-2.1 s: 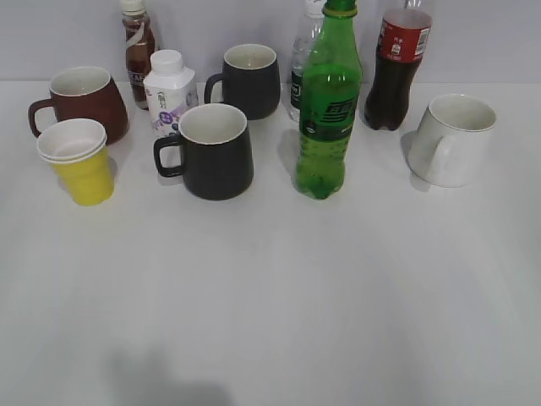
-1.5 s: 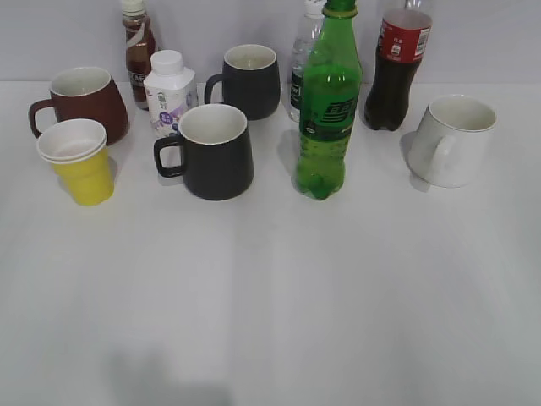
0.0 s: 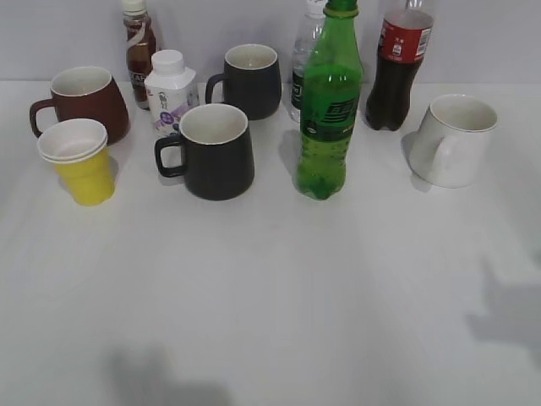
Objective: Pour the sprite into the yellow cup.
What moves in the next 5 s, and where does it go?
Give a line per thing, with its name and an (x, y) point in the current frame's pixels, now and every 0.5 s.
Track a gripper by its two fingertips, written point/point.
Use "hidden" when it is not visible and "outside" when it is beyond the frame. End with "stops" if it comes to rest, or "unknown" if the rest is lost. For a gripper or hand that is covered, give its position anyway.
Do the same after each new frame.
yellow paper cup: (78, 161) (78, 161) (78, 161) (78, 161) (78, 161) (80, 159) (85, 157) (92, 159) (112, 177) (157, 208) (201, 205)
green Sprite bottle: (328, 102) (328, 102) (328, 102) (328, 102) (328, 102) (328, 102) (328, 102) (329, 101) (328, 95) (321, 90) (318, 89)
robot's left gripper: outside outside outside/(19, 210) outside/(38, 200) (32, 210)/(81, 217) (69, 168)/(114, 174) (90, 151)/(123, 155) (86, 159)/(113, 164) (131, 169)/(153, 183) (177, 204)/(194, 224) (223, 196)/(239, 219)
robot's right gripper: outside outside (410, 98)/(454, 89) (392, 107)/(433, 100) (382, 79)/(424, 68) (377, 82)/(419, 70) (347, 123)/(395, 106) (309, 121)/(352, 101) (290, 107)/(327, 92) (284, 112)/(311, 96) (288, 105)/(306, 68)

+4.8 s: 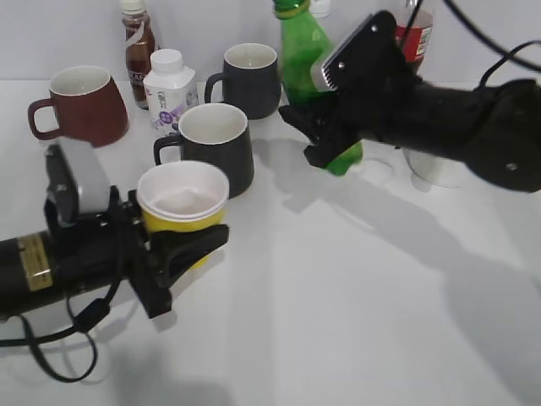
yellow paper cup: (183, 215) (228, 191) (238, 185) (234, 199) (238, 211) (238, 212) (241, 216) (243, 218) stops
green Sprite bottle: (318, 86) (317, 93) (321, 107) stops
robot's left gripper: (206, 209)/(222, 232) (248, 185)/(264, 210) (257, 179)/(273, 204) (253, 194)/(268, 218) (256, 207)/(271, 233) (256, 207)/(271, 234) (260, 213)/(274, 241) stops
robot's right gripper: (287, 110)/(310, 82) (299, 119)/(308, 77) (307, 126)/(308, 84) (309, 125)/(307, 84) (312, 120)/(307, 79) (313, 119)/(306, 79) (313, 118)/(303, 78) (313, 117)/(302, 79) (313, 116)/(302, 77) stops

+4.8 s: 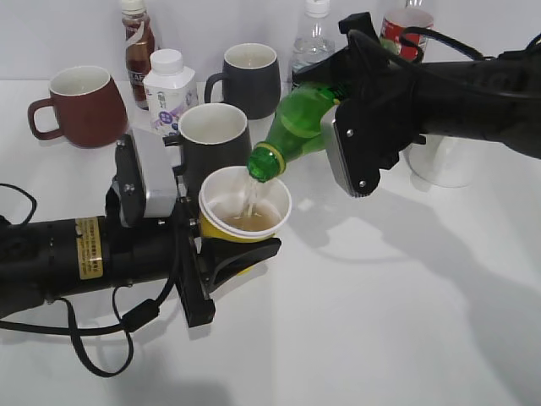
yellow paper cup: (243, 220) (243, 219) (243, 218) (229, 186) (168, 133) (96, 106) (68, 127) (76, 143) (81, 154) (85, 159) (85, 160)
green Sprite bottle: (325, 108) (325, 105) (325, 102) (321, 81) (327, 64) (337, 65) (338, 79) (338, 73) (337, 65) (334, 71) (332, 82)
robot's left gripper: (261, 216)/(274, 244) (261, 216)/(274, 244) (261, 214)/(275, 243) (254, 188)/(270, 212) (193, 128)/(215, 143) (92, 98)/(118, 107) (83, 129)/(107, 135) (96, 158)/(118, 162) (91, 160)/(127, 167) (78, 169)/(120, 177) (58, 185)/(102, 193)
robot's right gripper: (313, 113)/(302, 75) (313, 112)/(302, 74) (313, 110)/(305, 69) (304, 109)/(312, 66) (304, 81)/(329, 50) (302, 88)/(331, 69) (307, 93)/(336, 78) (306, 85)/(336, 70) (306, 82)/(336, 67) (300, 84)/(330, 70) (299, 99)/(328, 87)

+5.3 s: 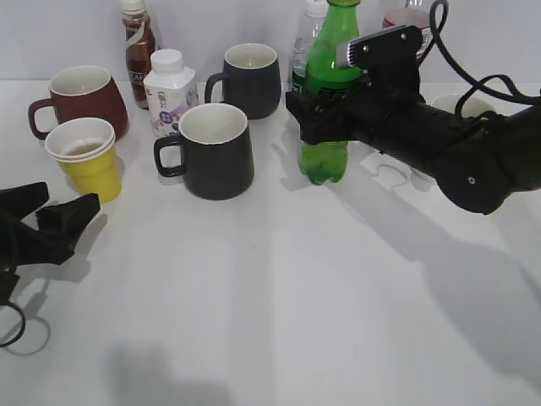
robot's left gripper: (48, 192)/(93, 201) (38, 200)/(77, 200) (26, 223)/(67, 217) outside/(6, 265) outside outside stops
robot's right gripper: (293, 101)/(334, 85) (307, 123)/(351, 106) (343, 158)/(386, 147) (440, 191)/(494, 179) (532, 345)/outside outside outside stops

